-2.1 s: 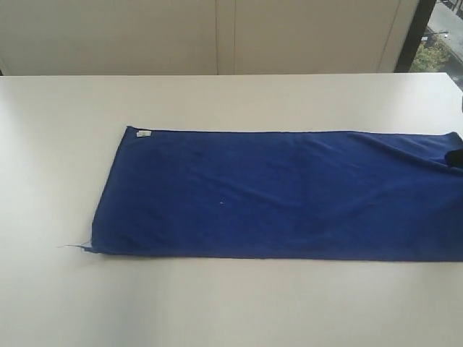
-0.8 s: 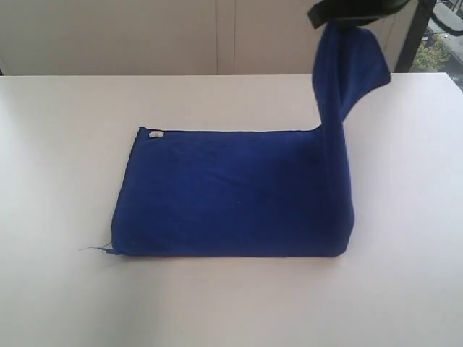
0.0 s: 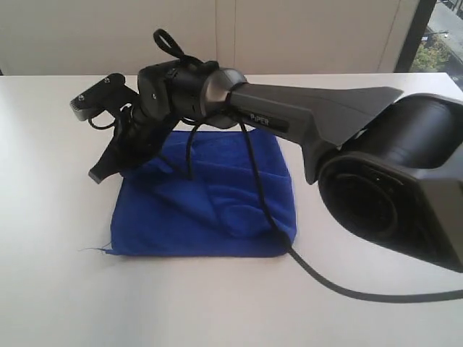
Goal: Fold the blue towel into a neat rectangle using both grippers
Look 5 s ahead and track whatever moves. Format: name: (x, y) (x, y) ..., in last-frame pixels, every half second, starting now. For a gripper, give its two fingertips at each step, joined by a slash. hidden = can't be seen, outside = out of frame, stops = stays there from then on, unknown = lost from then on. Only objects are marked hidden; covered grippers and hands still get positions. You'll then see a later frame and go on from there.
blue towel: (204, 196) (204, 196) (203, 195) (203, 195) (207, 194) (219, 192) (224, 192) (227, 197) (228, 201) (228, 205) (227, 208)
robot's left gripper: outside outside outside outside outside (12, 165)/(14, 164) (105, 192)/(107, 192) (138, 174)/(140, 174) (140, 197)/(142, 198) (136, 180)/(138, 180) (143, 154)/(145, 154)
robot's right gripper: (118, 166)/(124, 162) (158, 128)/(172, 120) (248, 108)/(248, 108) (263, 126)/(263, 126) (263, 140)/(264, 140) (298, 152)/(298, 152) (307, 159)/(307, 159) (314, 155)/(314, 155) (315, 171)/(315, 171) (332, 200)/(332, 200) (307, 192)/(308, 192)

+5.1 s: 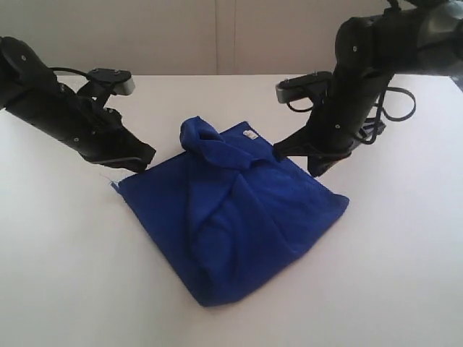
blue towel: (227, 209) (227, 209) (227, 209) (248, 196) (269, 183) (273, 181) (273, 181) (273, 181) (259, 187) (236, 194) (229, 196)
robot's left gripper: (143, 165)/(145, 165) (134, 182)/(136, 183) (132, 172)/(134, 172) (146, 134)/(148, 134) (157, 154)/(159, 155) (205, 164)/(207, 165) (216, 186)/(218, 187) (212, 205)/(214, 206) (189, 206)/(190, 208) (167, 210)/(168, 212) (153, 192)/(154, 194)
robot's right gripper: (311, 176)/(311, 176) (262, 135)/(262, 135) (262, 149)/(262, 149) (290, 144)/(291, 144) (321, 142)/(321, 142) (340, 117)/(340, 117) (342, 119)/(342, 119) (342, 119)/(342, 119) (342, 119)/(342, 119) (342, 119)/(342, 119) (332, 124)/(332, 124)

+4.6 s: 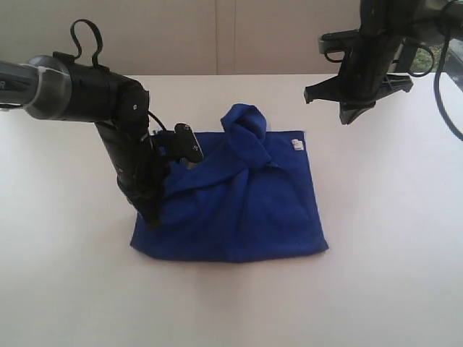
robot's left gripper: (158, 210)/(159, 212) (157, 190)/(158, 192) (198, 157)/(200, 159) (172, 160)/(174, 161) (170, 163)/(172, 164) (169, 166)/(171, 167) (169, 166)/(171, 167) (169, 166)/(171, 167) (169, 166)/(171, 167) (172, 167)/(174, 168) (174, 166)/(176, 167)
robot's right gripper: (343, 121)/(343, 121) (323, 124)/(323, 124) (277, 131)/(277, 131) (249, 148)/(260, 147) (248, 158)/(250, 158) (254, 151)/(259, 150) (251, 161)/(264, 158) (242, 149)/(242, 149) (210, 145)/(213, 146) (246, 101)/(263, 109) (235, 110)/(252, 122)

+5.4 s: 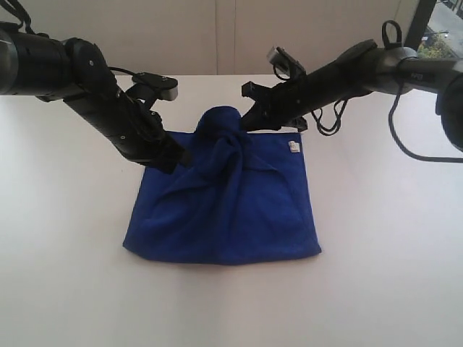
robot's left gripper: (174, 166)/(177, 167) (174, 167)/(176, 168) (174, 168)/(176, 169) (174, 169)/(176, 170) (174, 169)/(176, 170) (174, 169)/(176, 170) (175, 162)/(177, 162) (180, 161)/(182, 162) (195, 164)/(201, 163) (202, 163)/(229, 178) (209, 165)/(212, 167)
robot's right gripper: (239, 126)/(239, 126) (224, 164)/(225, 164) (229, 138)/(244, 139) (227, 142)/(241, 144) (216, 147)/(229, 149) (216, 146)/(225, 147) (238, 125)/(238, 125) (270, 120)/(270, 120) stops

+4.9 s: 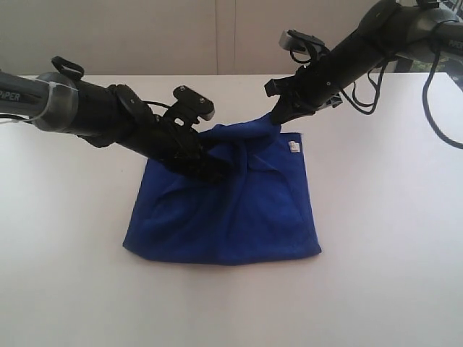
robot's left gripper: (206, 163)/(216, 170) (210, 186)/(211, 189) (218, 212)/(222, 222) (218, 166)/(235, 183) (189, 178)/(210, 183) (185, 186)/(214, 193) (192, 198)/(219, 203) (202, 200)/(204, 201) (185, 156)/(187, 158) (186, 157)/(189, 158) (171, 155)/(193, 169)

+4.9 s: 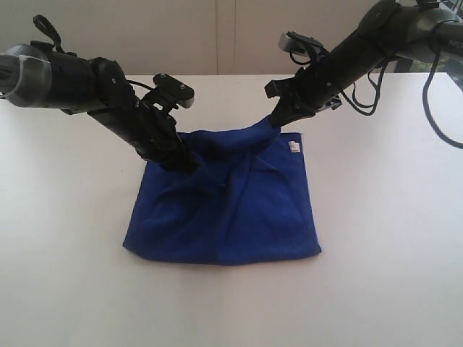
blue towel: (225, 199) (225, 199) (225, 199) (225, 199) (225, 199) (224, 197) (218, 156) (209, 161) (211, 169) (208, 195) (212, 210)
robot's left gripper: (177, 153)/(198, 167) (161, 173)/(184, 174) (170, 180)/(193, 179) (171, 184)/(192, 183) (175, 181)/(183, 181) (173, 147)/(175, 148) (123, 78)/(125, 80) (97, 91)/(99, 93) (86, 102)/(88, 104) (66, 114)/(68, 115) (67, 141)/(69, 142)
robot's right gripper: (270, 123)/(271, 123) (270, 125)/(270, 125) (270, 126)/(270, 126) (270, 126)/(270, 126) (270, 126)/(270, 126) (270, 121)/(270, 121) (286, 47)/(287, 47) (290, 59)/(291, 59) (341, 107)/(341, 106) (353, 156)/(354, 156) (359, 145)/(360, 144)

